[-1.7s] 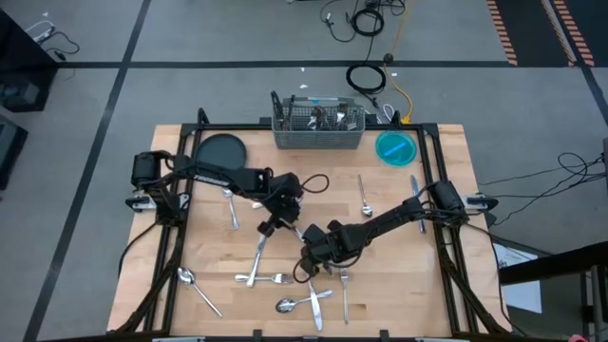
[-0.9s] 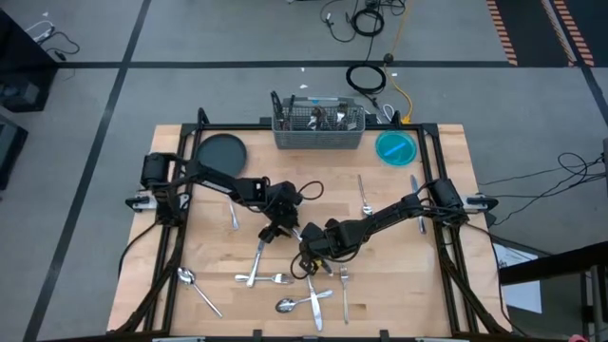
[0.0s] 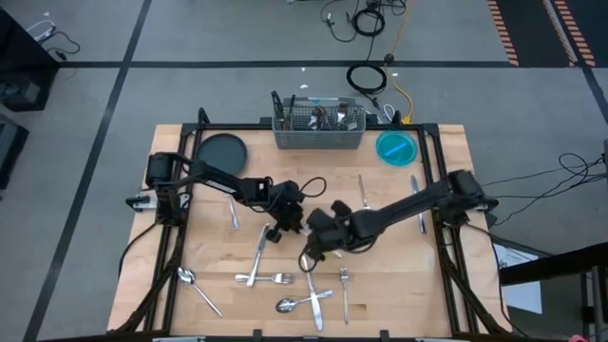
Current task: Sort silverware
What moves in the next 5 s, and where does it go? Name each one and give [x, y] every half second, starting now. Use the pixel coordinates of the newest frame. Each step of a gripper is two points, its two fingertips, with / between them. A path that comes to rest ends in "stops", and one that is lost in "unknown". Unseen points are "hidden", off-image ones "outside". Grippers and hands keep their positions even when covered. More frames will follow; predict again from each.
silver table knife: [318, 239] [316, 239] [313, 238] [313, 238] [312, 238] [311, 238] [311, 237] [310, 237] [310, 237] [298, 250] [297, 253]
robot's left gripper: [297, 229]/[295, 231] [294, 227]/[294, 227] [295, 227]/[295, 227] [295, 228]/[295, 228] [289, 220]/[286, 224] [288, 212]/[283, 220] [288, 217]/[284, 224] [286, 221]/[284, 225] [286, 221]/[285, 224] [287, 221]/[287, 222] [289, 220]/[289, 220]
robot's right gripper: [313, 229]/[313, 229] [312, 238]/[317, 226] [303, 246]/[309, 233] [312, 238]/[313, 237] [311, 238]/[312, 238] [311, 238]/[311, 238] [311, 238]/[311, 238] [308, 238]/[312, 231] [329, 240]/[338, 228] [326, 256]/[337, 245] [314, 270]/[324, 259]

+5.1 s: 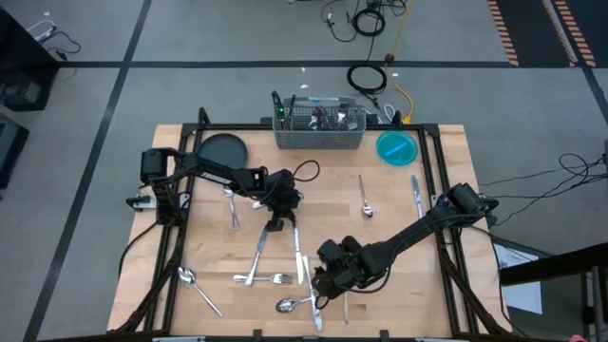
silver table knife: [297, 253] [297, 240] [296, 231] [296, 229] [306, 228] [329, 225] [336, 226] stops
robot's left gripper: [290, 220]/[290, 220] [294, 208]/[294, 208] [294, 200]/[294, 200] [293, 188]/[293, 188] [281, 174]/[281, 174] [290, 176]/[290, 176] [298, 183]/[298, 183] [319, 177]/[319, 177] [335, 193]/[335, 193] [338, 192]/[338, 192] [339, 196]/[339, 196]
robot's right gripper: [315, 267]/[325, 255] [313, 264]/[323, 252] [312, 263]/[322, 251] [304, 252]/[307, 247] [297, 254]/[297, 254] [328, 244]/[328, 244] [356, 247]/[356, 247] [352, 230]/[352, 230] [356, 244]/[356, 244] [360, 250]/[360, 250] [359, 250]/[359, 250]

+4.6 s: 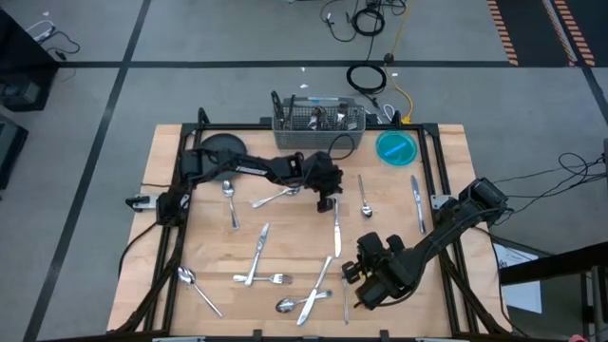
robot's left gripper: [342, 190]/[342, 190] [339, 197]/[339, 197] [321, 202]/[321, 202] [319, 205]/[319, 205] [319, 205]/[319, 205] [319, 205]/[319, 205] [320, 204]/[320, 204] [318, 206]/[318, 206] stops
robot's right gripper: [360, 250]/[360, 250] [359, 250]/[359, 250] [357, 251]/[357, 251] [334, 252]/[334, 252] [337, 248]/[337, 248] [332, 242]/[332, 242] [331, 248]/[331, 248] [351, 244]/[351, 244] [351, 234]/[351, 234] [359, 235]/[360, 235] [356, 251]/[366, 252]

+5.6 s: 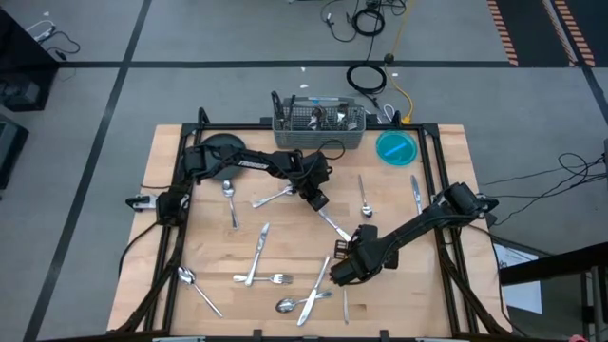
silver table knife: [333, 225] [333, 225] [335, 226] [336, 227] [333, 222] [328, 210] [324, 199] stops
robot's left gripper: [317, 206]/[317, 206] [316, 193]/[316, 193] [321, 211]/[321, 211] [315, 208]/[315, 208] [313, 207]/[313, 207] [299, 200]/[299, 200] [295, 201]/[295, 201] [295, 202]/[296, 202] [297, 192]/[297, 192] [295, 191]/[295, 191] [289, 193]/[289, 193]
robot's right gripper: [359, 248]/[370, 250] [360, 245]/[371, 247] [360, 245]/[371, 247] [364, 245]/[375, 246] [365, 245]/[376, 246] [351, 242]/[362, 244] [355, 206]/[365, 211] [349, 202]/[356, 207] [351, 195]/[358, 199] stops

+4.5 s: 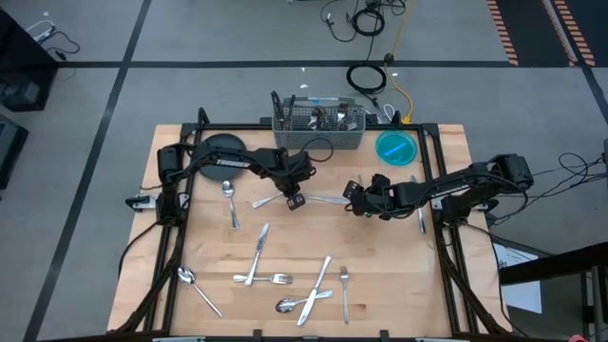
robot's left gripper: [295, 191]/[295, 191] [289, 193]/[289, 193] [293, 193]/[293, 193] [294, 198]/[294, 198] [291, 203]/[291, 203] [290, 204]/[290, 204] [295, 191]/[295, 191] [299, 197]/[299, 197] stops
robot's right gripper: [351, 194]/[358, 198] [349, 194]/[357, 198] [348, 194]/[356, 198] [348, 194]/[355, 198] [339, 189]/[347, 189] [346, 182]/[354, 183] [344, 182]/[352, 182] [344, 181]/[353, 181] [344, 180]/[353, 181] [345, 182]/[355, 184] [343, 185]/[357, 188]

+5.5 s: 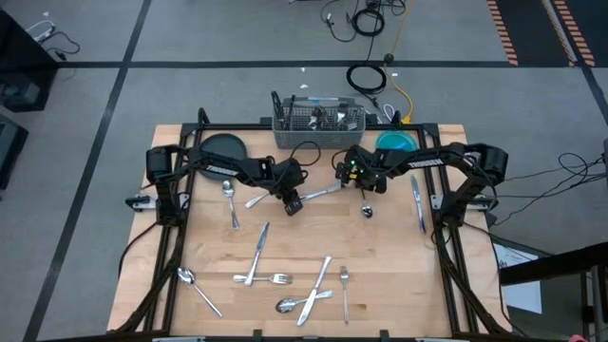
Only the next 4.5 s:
silver table knife: [320, 193] [321, 192] [322, 191] [322, 190] [325, 198] [332, 201] [320, 141] [310, 117] [291, 111] [287, 114]
robot's left gripper: [295, 201]/[295, 201] [296, 201]/[296, 201] [298, 202]/[298, 202] [297, 202]/[297, 202] [297, 202]/[297, 202] [301, 195]/[301, 195] [301, 170]/[301, 170] [271, 149]/[271, 149] [262, 147]/[262, 147] [262, 147]/[262, 147]
robot's right gripper: [343, 180]/[357, 185] [344, 175]/[357, 180] [341, 175]/[354, 179] [344, 175]/[350, 177] [343, 175]/[343, 175] [336, 167]/[336, 167] [326, 113]/[326, 113] [315, 88]/[315, 88] [284, 74]/[284, 74] [282, 81]/[282, 81]

